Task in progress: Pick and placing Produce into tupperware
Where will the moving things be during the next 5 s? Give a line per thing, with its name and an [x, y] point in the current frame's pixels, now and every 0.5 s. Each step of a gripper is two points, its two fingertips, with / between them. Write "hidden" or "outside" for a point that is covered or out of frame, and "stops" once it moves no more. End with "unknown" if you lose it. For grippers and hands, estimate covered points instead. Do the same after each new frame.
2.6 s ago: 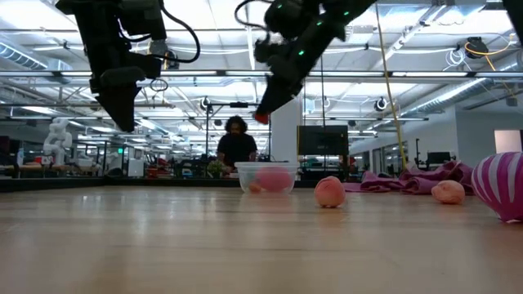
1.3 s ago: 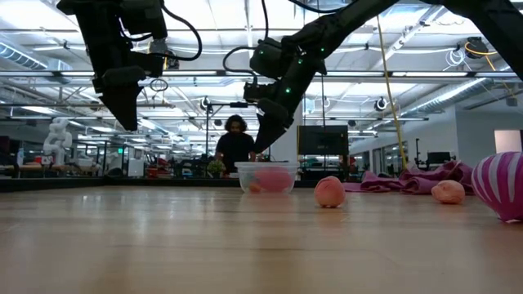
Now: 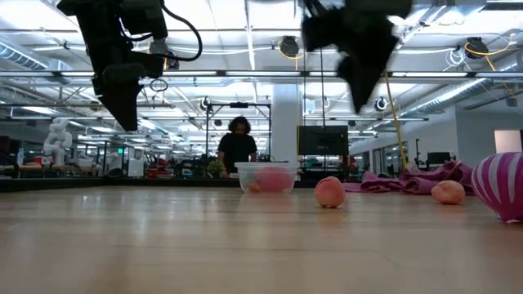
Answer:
robot's left gripper: [131, 131]/[135, 131] [131, 130]/[136, 129] [132, 130]/[137, 129] [132, 130]/[137, 129] [132, 130]/[137, 129] [132, 130]/[137, 129] [171, 94]/[172, 75] outside outside outside outside
robot's right gripper: [368, 108]/[361, 115] [450, 181]/[440, 178] [451, 194]/[441, 192] [420, 186]/[414, 186] [396, 164]/[393, 166] [436, 81]/[427, 102] [513, 8]/[483, 52] outside outside outside outside

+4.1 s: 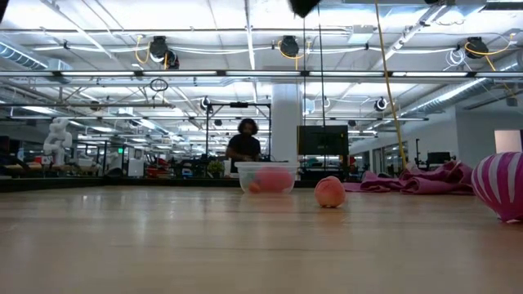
robot's left gripper: outside outside outside outside outside outside [268, 12]/[276, 7] [270, 20]/[279, 17] [270, 25]/[279, 23] stops

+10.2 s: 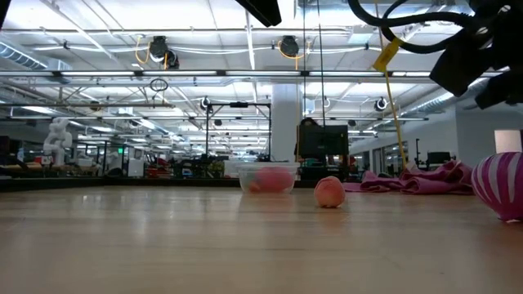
robot's left gripper: [271, 26]/[277, 25] [271, 26]/[277, 25] [271, 26]/[277, 26] [271, 26]/[277, 26] [271, 26]/[277, 26] [271, 29]/[277, 29] [272, 31]/[277, 32] [266, 49]/[270, 53] [258, 61]/[261, 67] [230, 89]/[231, 95] [239, 91]/[240, 97]
robot's right gripper: outside outside outside outside outside outside outside outside [488, 118]/[480, 126] [496, 93]/[487, 104] outside

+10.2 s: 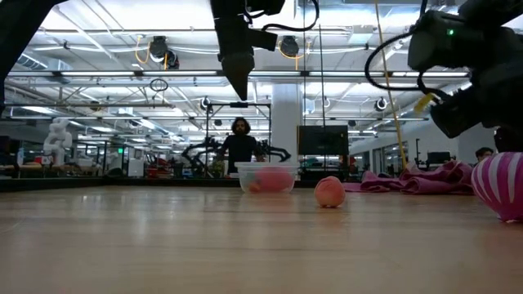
toy peach: hidden hidden hidden hidden hidden [379, 129] [285, 102] [274, 147] [274, 150] [276, 154] [277, 156]
robot's left gripper: [244, 94]/[245, 100] [244, 94]/[245, 100] [244, 94]/[245, 100] [244, 94]/[245, 100] [237, 79]/[237, 87] [204, 34]/[209, 37] [187, 35]/[192, 38] [185, 44]/[190, 45] stops
robot's right gripper: outside outside outside outside [505, 191]/[505, 196] [355, 110]/[355, 120] [270, 102]/[271, 109] [269, 153]/[273, 157] [266, 151]/[269, 156] [270, 161]/[273, 165] [271, 161]/[273, 165]

